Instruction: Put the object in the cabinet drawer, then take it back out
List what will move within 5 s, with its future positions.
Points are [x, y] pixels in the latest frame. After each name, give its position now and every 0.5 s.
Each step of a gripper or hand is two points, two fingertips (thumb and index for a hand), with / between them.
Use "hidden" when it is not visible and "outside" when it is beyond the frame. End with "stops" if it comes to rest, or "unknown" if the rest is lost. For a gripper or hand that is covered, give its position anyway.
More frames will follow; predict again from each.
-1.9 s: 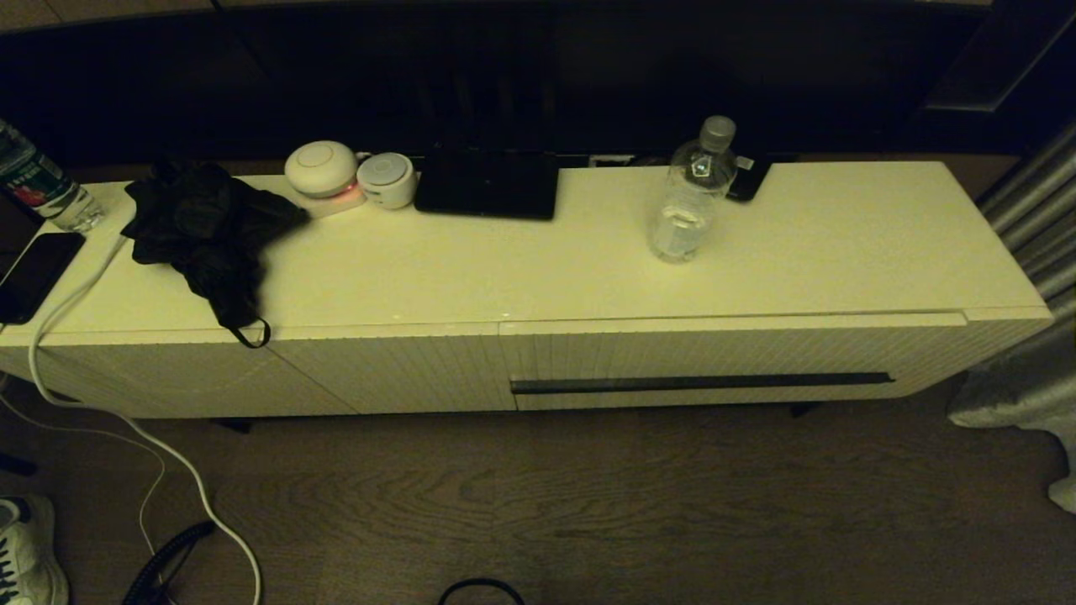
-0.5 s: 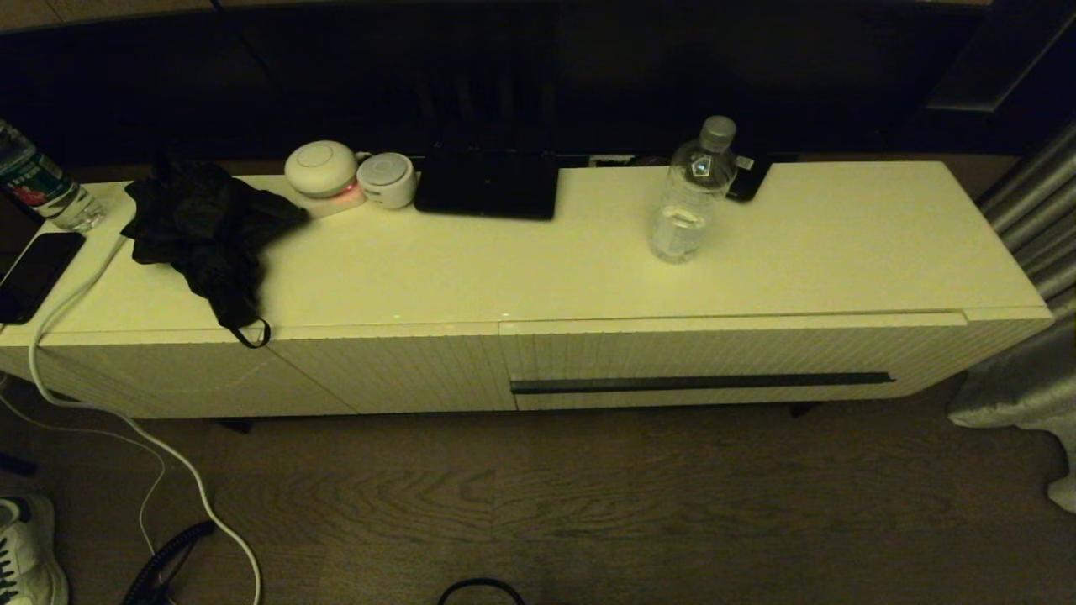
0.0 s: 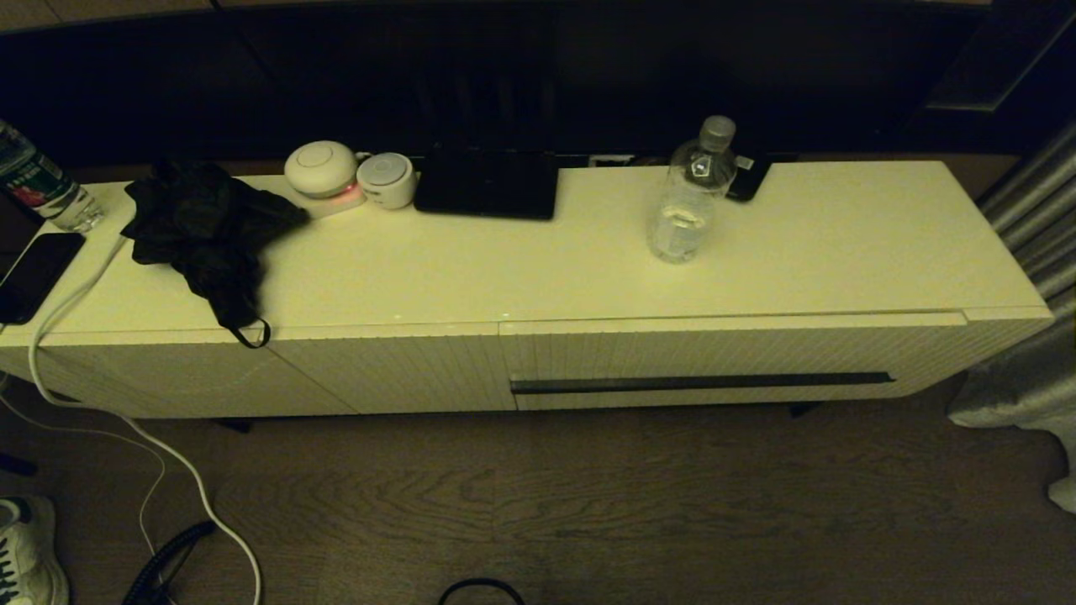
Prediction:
robot's right gripper: outside outside outside [1072, 289]/[1073, 287] [925, 407]/[925, 404] [810, 453]/[810, 450] [766, 456]/[766, 454] [755, 463]/[755, 461] [732, 490]/[736, 441] [731, 489]/[729, 422] [720, 477]/[718, 406]

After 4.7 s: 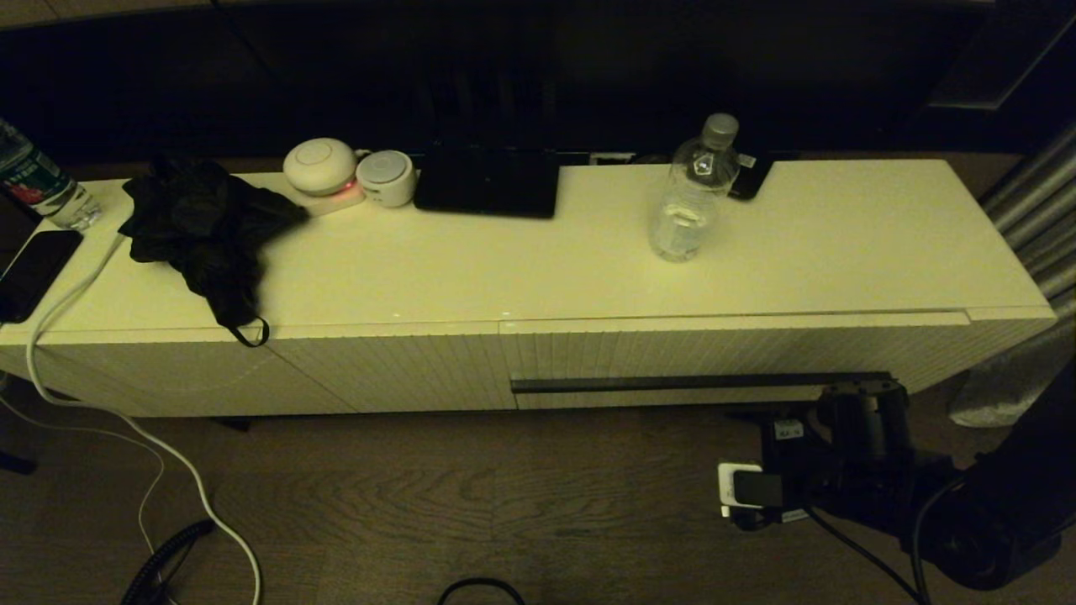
white drawer with dark handle: [711, 314] [711, 314] [711, 314] [711, 314] [711, 314] [711, 314] [715, 326] [722, 349] [728, 370] stops
robot's right gripper: [728, 483]/[725, 414] [716, 475]/[714, 405] [709, 453]/[710, 384] [704, 442]/[705, 376] [704, 434]/[706, 370] [706, 445]/[707, 380] [712, 480]/[710, 410] [726, 513]/[720, 438] [746, 556]/[734, 472] [755, 533]/[749, 465] [832, 477]/[832, 475]

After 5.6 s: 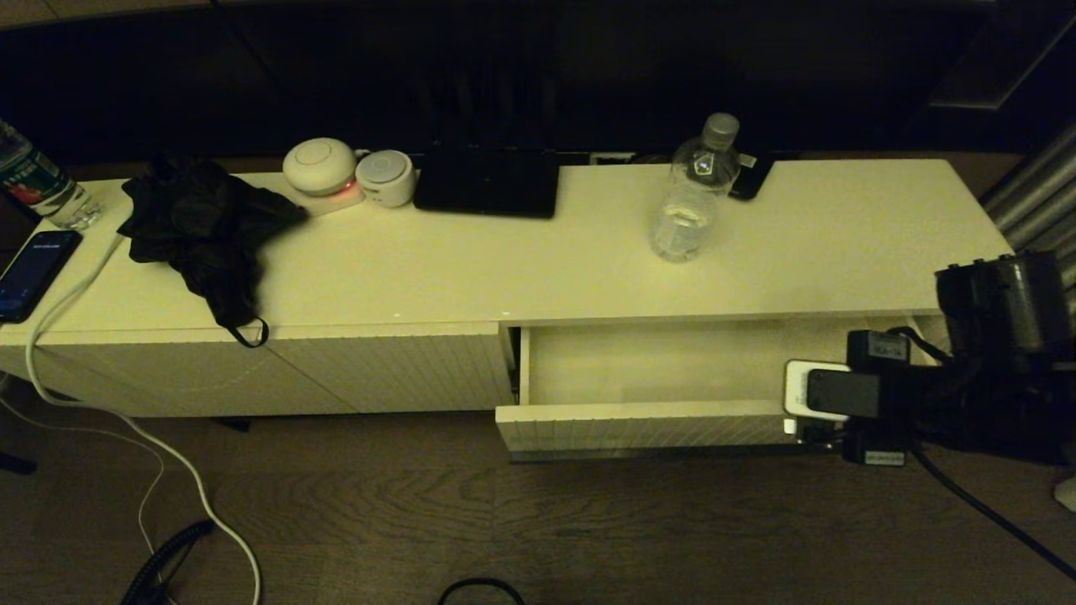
white drawer with dark handle: [728, 370] [728, 370] [728, 370] [730, 377] [734, 398] [740, 419] stops
robot's right gripper: [796, 388]/[796, 386] [743, 353]/[743, 351] [734, 363]/[735, 362] [737, 400]/[737, 398] [754, 444]/[754, 442] [764, 481]/[764, 479] [761, 461]/[761, 459] [785, 366]/[786, 364] [820, 274]/[822, 273] [786, 305]/[788, 304] [761, 325]/[764, 325]

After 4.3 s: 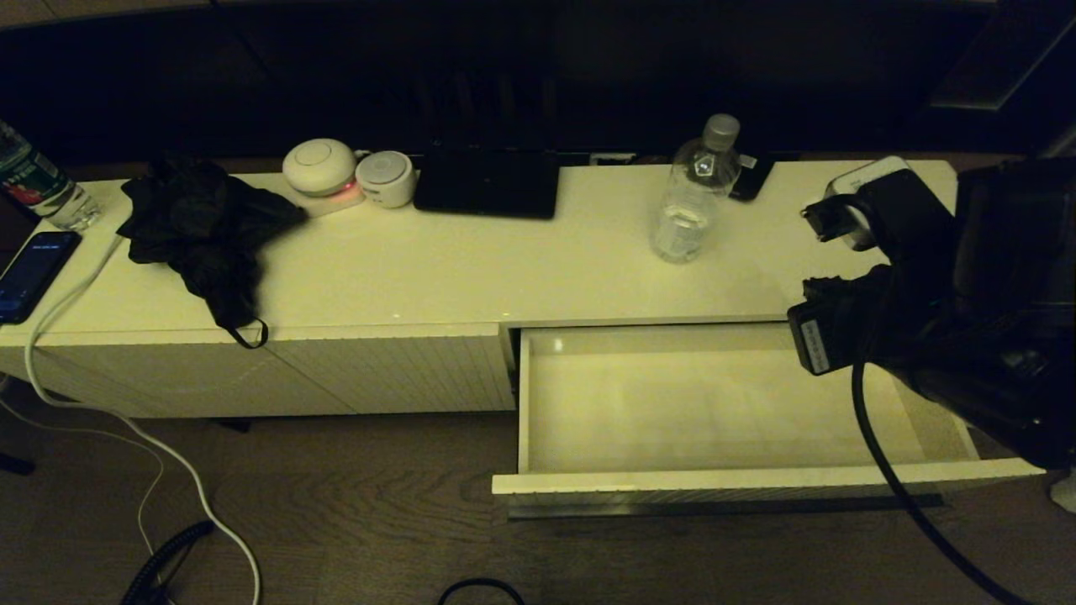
robot's right gripper: [808, 287]/[811, 287] [766, 316]/[768, 316] [744, 319]/[746, 319] [700, 296]/[748, 293] [676, 273]/[758, 270] [683, 248]/[771, 252] [672, 242]/[760, 247] [669, 233]/[757, 238] [662, 230]/[749, 234] [653, 222]/[740, 225] [651, 220]/[736, 221]

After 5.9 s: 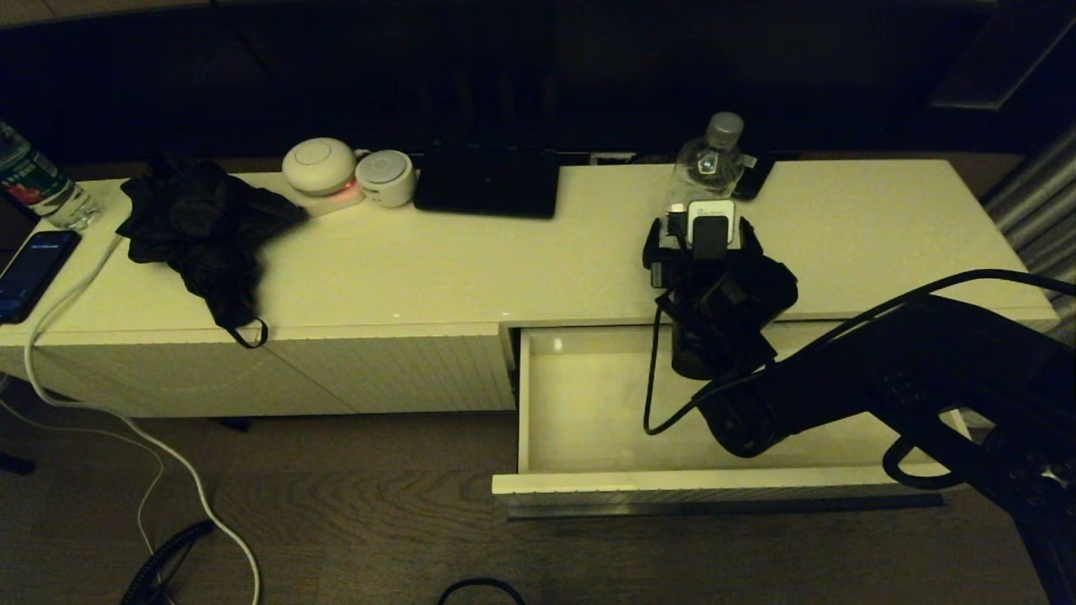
clear plastic water bottle: [698, 195] [704, 194] [710, 194] [717, 197] [721, 262] [723, 351] [733, 385] [743, 390] [754, 395] [755, 391] [752, 383]
robot's right gripper: [650, 222]/[733, 223] [656, 218]/[731, 220] [673, 211]/[714, 212] [686, 224]/[729, 218] [699, 308]/[742, 286] [716, 392]/[748, 356] [736, 418]/[753, 379] [764, 414]/[771, 375] [777, 428]/[776, 390] [776, 415]/[772, 376] [781, 410]/[772, 371]

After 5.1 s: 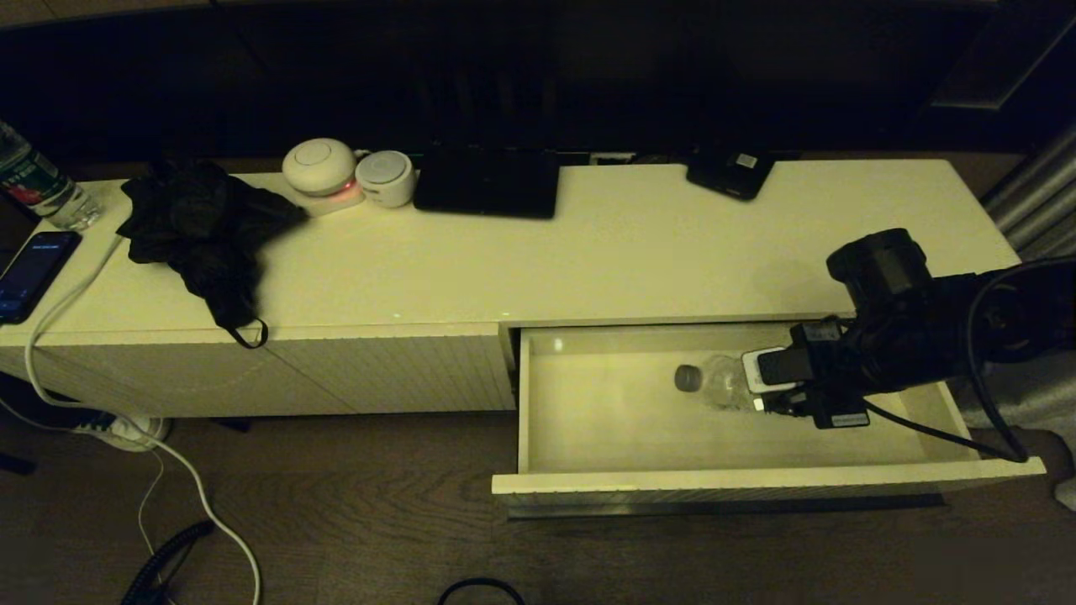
clear plastic water bottle: [751, 382] [742, 392] [733, 402] [736, 404] [739, 416] [741, 429] [743, 439] [743, 439] [741, 430] [734, 395] [730, 375]
white drawer with dark handle: [740, 420] [740, 420] [740, 420] [740, 420] [740, 420] [740, 420] [740, 420] [740, 420] [738, 413] [732, 385] [728, 368]
human hand: outside [17, 251]/[77, 252] [15, 255]/[72, 254] [10, 264]/[67, 264] [6, 270]/[58, 276] [2, 276]/[49, 288] [0, 285]/[37, 302] [0, 287]/[37, 301] outside outside outside
robot's right gripper: [778, 408]/[770, 369] [766, 417]/[757, 381] [765, 422]/[754, 365] [787, 399]/[777, 323] [850, 397]/[853, 336] [903, 503]/[903, 501] [874, 562]/[874, 560] [829, 557]/[829, 554] [801, 499]/[801, 497] [791, 451]/[791, 450] [776, 409]/[776, 408]

